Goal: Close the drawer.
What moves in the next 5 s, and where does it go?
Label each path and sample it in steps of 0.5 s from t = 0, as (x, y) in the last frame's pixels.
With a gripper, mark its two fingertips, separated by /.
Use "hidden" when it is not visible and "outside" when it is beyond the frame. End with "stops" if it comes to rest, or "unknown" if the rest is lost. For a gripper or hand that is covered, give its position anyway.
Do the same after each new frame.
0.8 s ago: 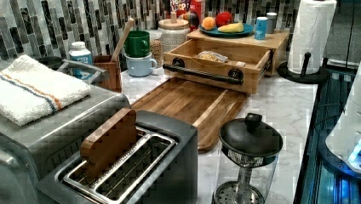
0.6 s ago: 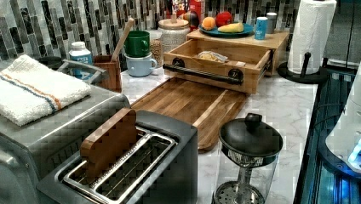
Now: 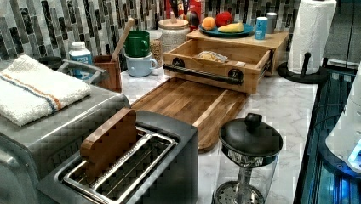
wooden drawer with black handle: (218, 65) (218, 65) (218, 65) (218, 65) (218, 65) (219, 64) (221, 63) (227, 57) (235, 50) stops
robot gripper: (175, 15)/(186, 14) (174, 32)/(191, 27) (191, 61)/(196, 57) (187, 74)/(190, 71) (195, 82)/(197, 81) (198, 83)/(200, 81) (201, 83)/(204, 81) (209, 77)/(211, 76) (219, 68)/(221, 67) stops

